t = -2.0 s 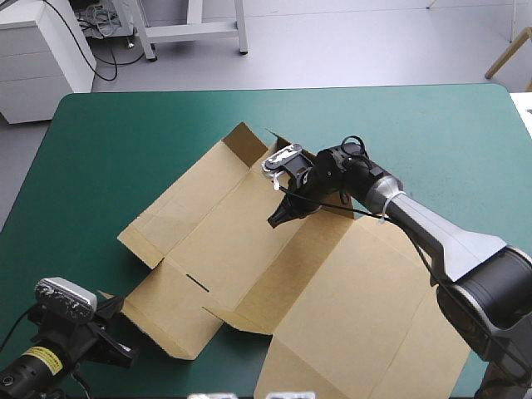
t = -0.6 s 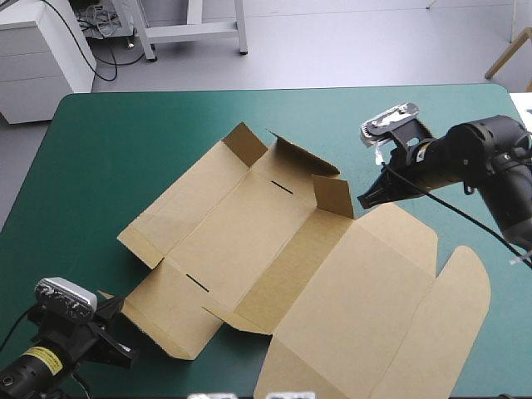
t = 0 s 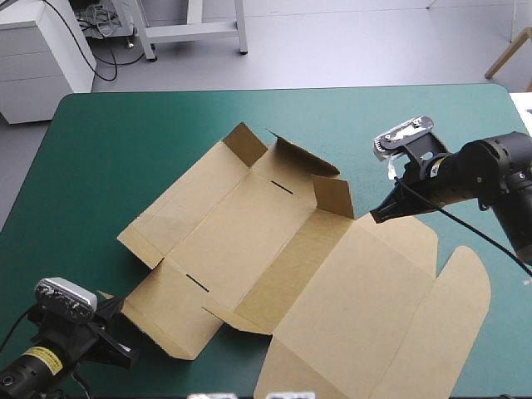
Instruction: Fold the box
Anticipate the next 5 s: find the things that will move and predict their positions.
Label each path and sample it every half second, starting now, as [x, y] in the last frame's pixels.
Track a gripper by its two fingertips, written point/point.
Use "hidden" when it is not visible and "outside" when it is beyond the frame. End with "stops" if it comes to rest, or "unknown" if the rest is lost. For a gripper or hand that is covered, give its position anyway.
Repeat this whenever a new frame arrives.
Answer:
brown cardboard box: [303, 277] [303, 277] [303, 277] [303, 277] [303, 277] [303, 277] [304, 278] [289, 276] [263, 278] [262, 284] [264, 292]
left gripper: [121, 299]/[137, 349] [124, 301]/[140, 352] [124, 301]/[140, 352] [124, 301]/[140, 352] [124, 301]/[140, 352] [124, 301]/[140, 352] [121, 299]/[137, 350] [103, 292]/[115, 354] [100, 295]/[111, 359] stops
right gripper: [389, 212]/[391, 209] [388, 211]/[380, 182] [379, 197]/[367, 173] [349, 181]/[340, 161] [328, 204]/[343, 183] [326, 207]/[342, 188] [331, 205]/[334, 200] [310, 204]/[311, 200] [270, 202]/[270, 198] [260, 206]/[260, 202] [263, 213]/[263, 205]

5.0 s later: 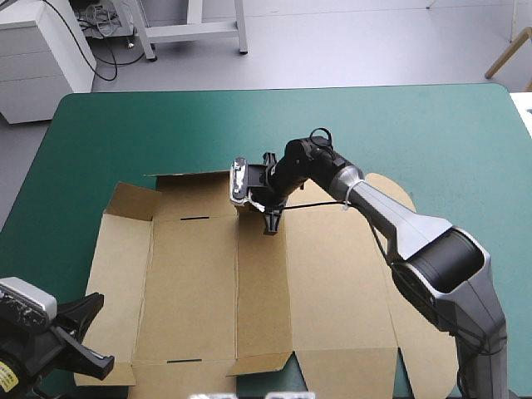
left gripper: [101, 296]/[111, 360] [101, 297]/[111, 361] [101, 298]/[111, 362] [101, 306]/[111, 366] [101, 309]/[111, 368] [102, 309]/[113, 366] [108, 300]/[123, 347] [123, 268]/[145, 294] [94, 224]/[118, 232] [28, 238]/[46, 224] [33, 251]/[46, 242]
right gripper: [262, 213]/[262, 207] [277, 209]/[276, 181] [348, 183]/[361, 166] [473, 200]/[485, 184] [477, 295]/[485, 280] [466, 334]/[477, 308] [457, 349]/[472, 315] [456, 348]/[471, 313] [455, 347]/[470, 313] [452, 349]/[465, 313] [449, 351]/[461, 313]

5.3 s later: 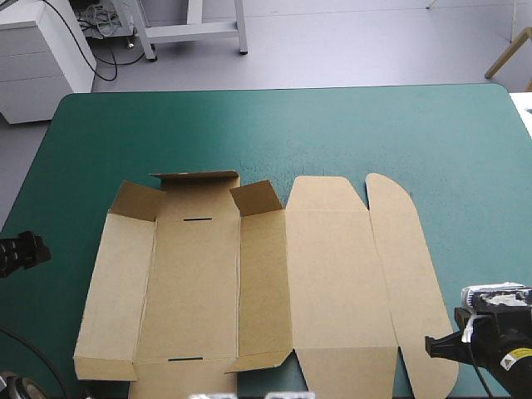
brown cardboard box: [265, 291] [265, 291] [265, 291] [266, 290] [267, 287] [268, 267] [275, 243] [285, 265] [312, 277] [324, 277] [323, 272]
left gripper: [38, 259]/[49, 254] [98, 309]/[110, 302] [122, 320]/[140, 313] [124, 320]/[134, 315] [126, 313]/[129, 310] [133, 264]/[136, 261] [148, 200]/[151, 201] [198, 180]/[200, 183] [259, 180]/[259, 184] [281, 175]/[281, 178] [282, 166]/[282, 171]

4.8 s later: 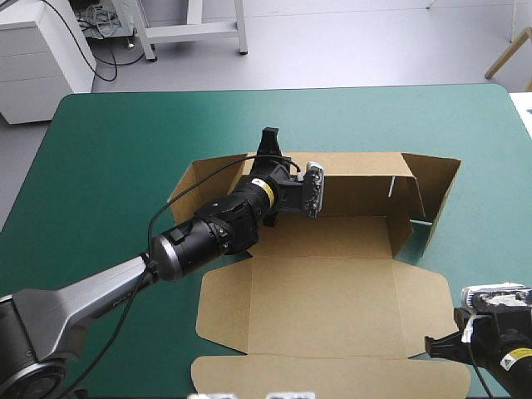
right gripper: [447, 352]/[459, 313] [447, 352]/[459, 313] [444, 350]/[453, 313] [437, 337]/[438, 302] [449, 278]/[454, 247] [443, 149]/[446, 120] [432, 153]/[434, 129] [418, 171]/[426, 149] [407, 205]/[417, 183] [426, 240]/[415, 218] [409, 241]/[400, 216]

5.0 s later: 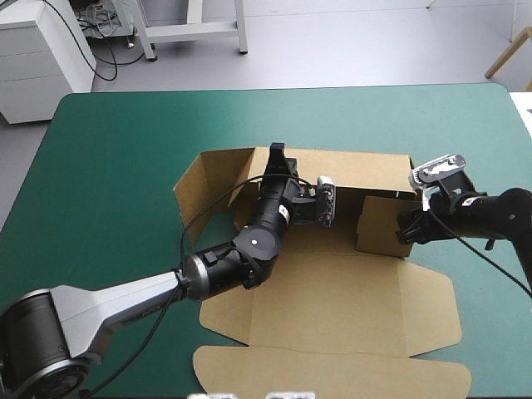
left gripper: [285, 170]/[285, 175] [284, 170]/[284, 174] [281, 169]/[281, 173] [276, 160]/[279, 184] [272, 153]/[277, 193] [279, 157]/[282, 201] [267, 157]/[282, 193] [183, 126]/[248, 126] [68, 119]/[149, 150] [73, 145]/[128, 167] [90, 174]/[114, 183]
right gripper: [409, 241]/[400, 216] [391, 249]/[386, 225] [391, 237]/[394, 207] [389, 234]/[395, 206] [388, 230]/[396, 205] [387, 210]/[396, 202] [388, 195]/[397, 193] [391, 178]/[399, 177] [378, 169]/[386, 170] [379, 163]/[388, 164] [381, 156]/[391, 158]

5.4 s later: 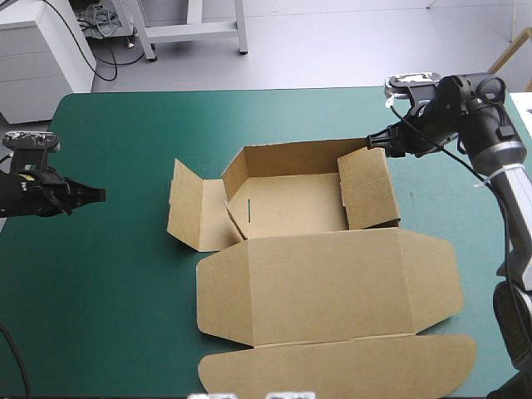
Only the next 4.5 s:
brown cardboard box: [321, 269] [321, 269] [321, 269] [326, 273] [325, 261] [314, 250] [299, 248] [285, 246] [257, 250] [234, 258]
left gripper: [101, 195]/[104, 195] [104, 197]/[107, 196] [106, 197]/[109, 196] [101, 202]/[109, 195] [111, 199]/[123, 189] [131, 192]/[141, 182] [151, 189]/[157, 176] [171, 185]/[173, 171] [173, 185]/[175, 170] [162, 199]/[166, 185]
right gripper: [383, 151]/[393, 154] [376, 173]/[397, 172] [373, 189]/[389, 187] [373, 193]/[382, 192] [382, 179]/[390, 178] [376, 167]/[384, 167] [356, 162]/[363, 162] [335, 157]/[343, 156] [305, 162]/[314, 162] [278, 170]/[287, 170]

